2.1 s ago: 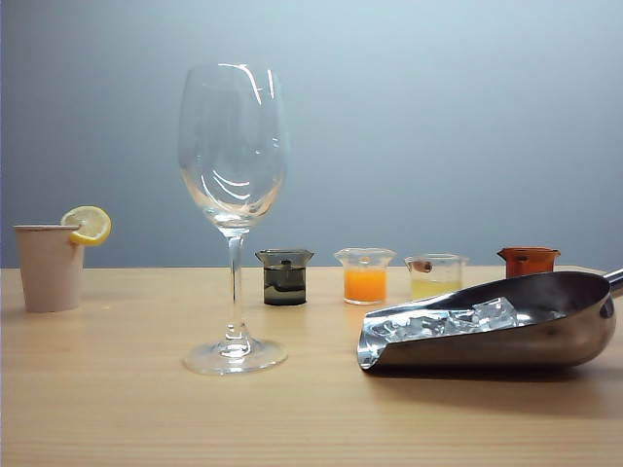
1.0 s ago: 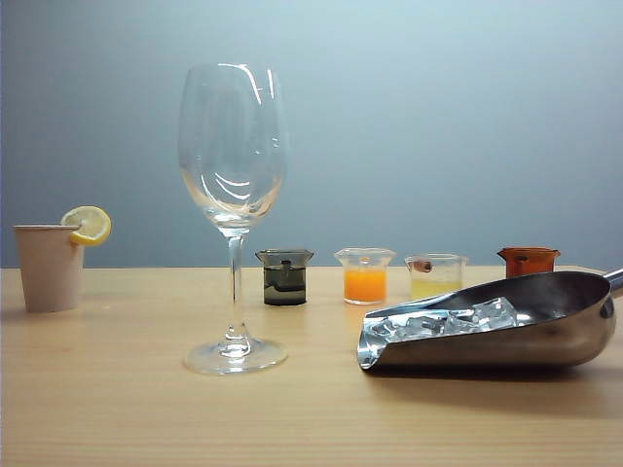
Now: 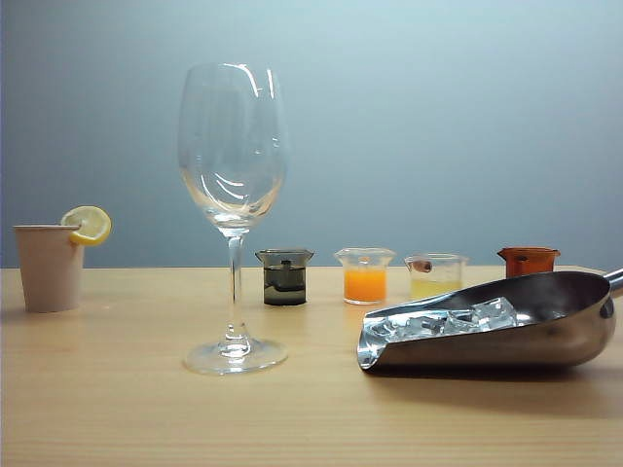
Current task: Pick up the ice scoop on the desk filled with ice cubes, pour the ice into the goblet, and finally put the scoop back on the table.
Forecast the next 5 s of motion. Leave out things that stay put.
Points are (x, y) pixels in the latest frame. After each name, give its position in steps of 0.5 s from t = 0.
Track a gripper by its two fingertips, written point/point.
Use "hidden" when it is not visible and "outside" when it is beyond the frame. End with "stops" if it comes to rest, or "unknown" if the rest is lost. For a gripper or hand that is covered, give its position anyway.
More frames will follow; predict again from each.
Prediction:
robot's right gripper: outside outside outside outside outside outside outside outside outside (621, 222)/outside (610, 230)/outside

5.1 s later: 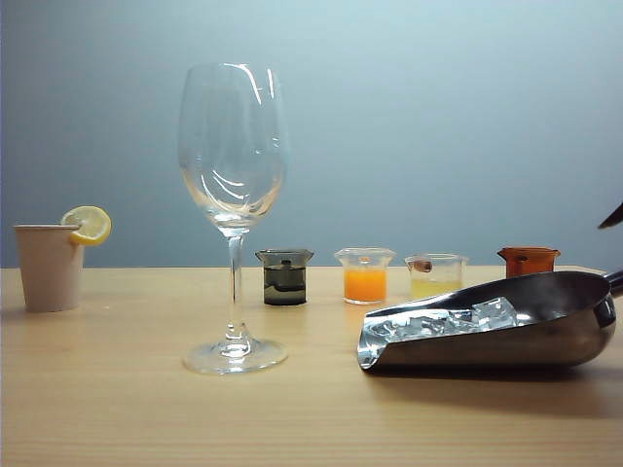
metal ice scoop: (498, 324) (498, 324) (498, 324) (498, 324) (498, 324) (497, 323) (496, 322) (497, 322) (497, 323) (502, 313) (505, 293)
clear ice cubes: (465, 322) (465, 322) (465, 322) (465, 322) (465, 322) (464, 322) (463, 322) (464, 322) (464, 323) (469, 312) (473, 291)
robot's right gripper: (608, 229)/outside (610, 234)/outside (615, 240)/outside (617, 242)/outside (620, 248)/outside outside outside outside outside outside outside

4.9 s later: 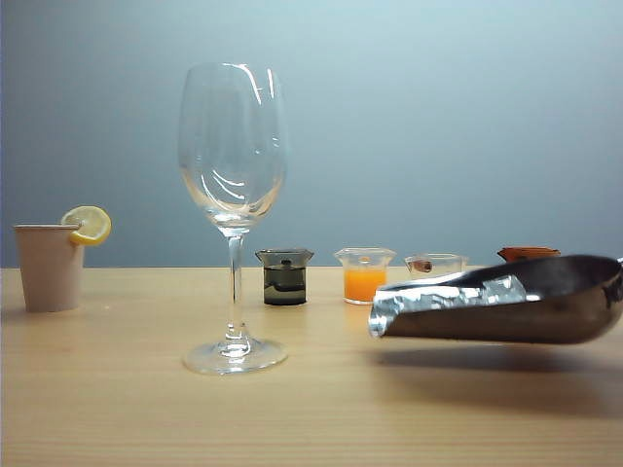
metal ice scoop: (507, 302) (497, 257) (483, 204) (468, 156) (456, 84) (436, 27) (391, 16) (370, 16) (364, 0) (365, 12) (362, 24)
clear ice cubes: (475, 300) (465, 256) (455, 201) (444, 154) (433, 83) (414, 25) (369, 13) (348, 13) (343, 0) (344, 11) (341, 24)
robot's right gripper: outside outside (612, 180)/(615, 193) (593, 148)/(595, 160) (567, 89)/(568, 100) (549, 37)/(550, 47) (500, 39)/(501, 49) (476, 41)/(477, 51) (474, 5)/(476, 15) (478, 18)/(481, 29) (475, 27)/(478, 37)

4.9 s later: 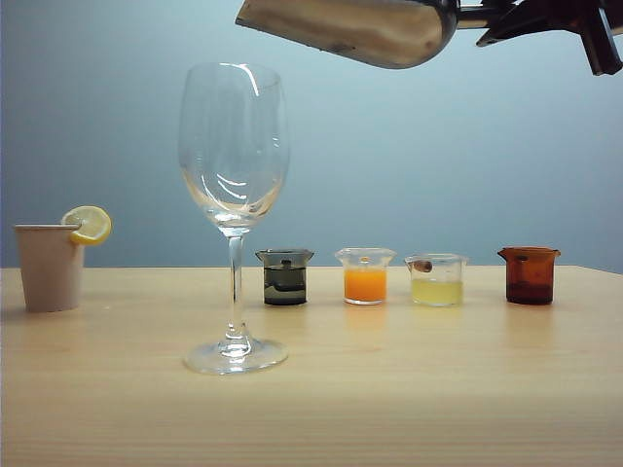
metal ice scoop: (363, 23) (358, 29) (361, 37) stops
clear ice cubes: (342, 23) (337, 31) (341, 41) (343, 45) (339, 43) (337, 44) (335, 48) (336, 51) (336, 52) (325, 59) (290, 77)
robot's right gripper: (475, 27)/(478, 37) (470, 28)/(473, 38) (472, 29)/(475, 40) (471, 30)/(475, 40) (468, 27)/(472, 38) (467, 18)/(471, 28) (463, 17)/(467, 27) (463, 14)/(467, 25) (461, 13)/(466, 24) (460, 12)/(464, 22) (461, 5)/(465, 16)

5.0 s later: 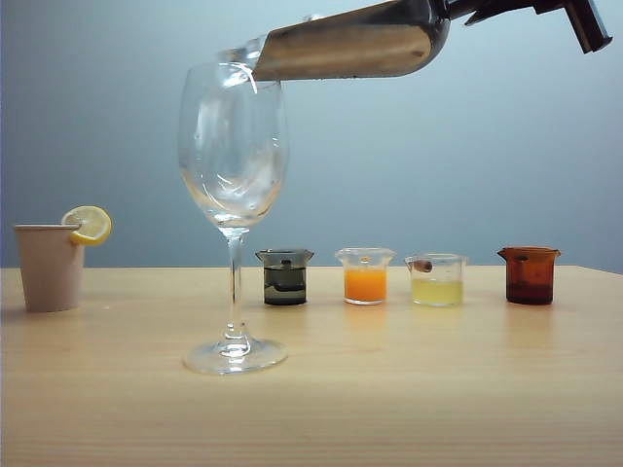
metal ice scoop: (359, 40) (359, 39) (359, 37) (360, 35) (361, 36) (361, 36) (357, 27) (356, 19) (404, 2) (458, 24) (473, 67)
clear ice cubes: (288, 78) (246, 145) (236, 155) (233, 156) stops
robot's right gripper: (461, 5)/(465, 16) (461, 5)/(465, 16) (461, 5)/(465, 15) outside/(464, 10) outside/(464, 10) outside/(464, 8) outside outside outside outside/(565, 0) (580, 39)/(586, 50)

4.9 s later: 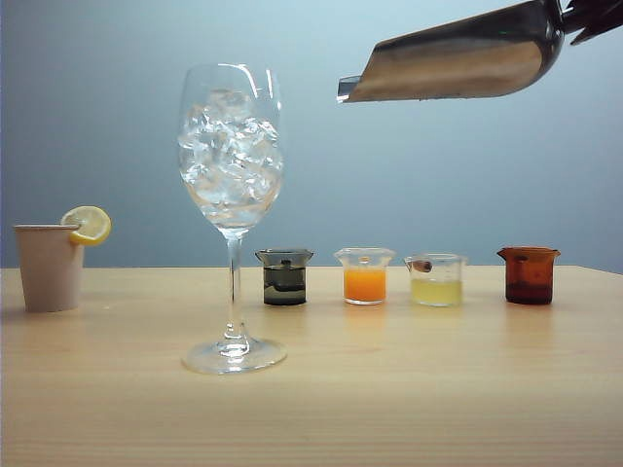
metal ice scoop: (465, 57) (494, 93) (552, 134) (607, 196) (619, 253) (621, 280) (621, 291) (621, 298) stops
robot's right gripper: (567, 24)/(572, 34) (602, 70)/(609, 80) outside outside outside outside outside outside outside outside outside

